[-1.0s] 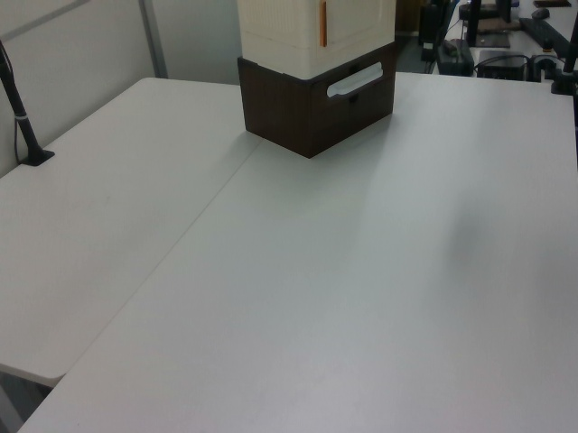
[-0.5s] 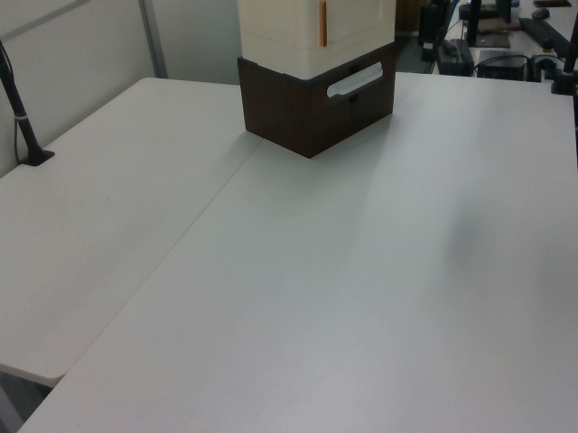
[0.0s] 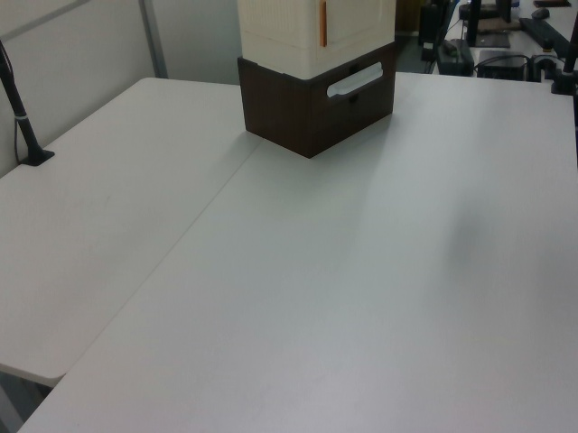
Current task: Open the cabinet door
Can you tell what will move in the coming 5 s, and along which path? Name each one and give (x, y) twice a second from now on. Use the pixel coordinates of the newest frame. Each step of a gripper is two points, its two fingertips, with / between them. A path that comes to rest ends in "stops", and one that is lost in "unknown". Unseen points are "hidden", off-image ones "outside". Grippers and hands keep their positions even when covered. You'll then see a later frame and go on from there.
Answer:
gripper: (437, 42)/(428, 57) (439, 41)/(430, 55) (410, 22)/(397, 36) outside/(373, 2) outside/(346, 0) (344, 3)/(328, 13) (335, 6)/(323, 12) (329, 4)/(315, 10) (327, 1)/(317, 5) (324, 2)/(321, 4) (329, 2)/(326, 3)

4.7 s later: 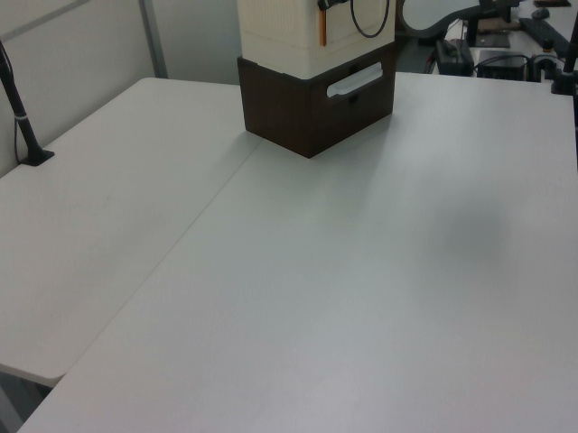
cream cabinet door with orange handle: (351, 20) (358, 20) (361, 20) (365, 22) (377, 24) (392, 26) (413, 22) (431, 19) stops
gripper: (325, 2)/(322, 3) (337, 2)/(334, 3) (342, 3)/(339, 4) (355, 9)/(352, 10) (378, 13)/(375, 15) (412, 16)/(401, 24) (458, 5)/(440, 17) outside outside outside outside/(442, 10)

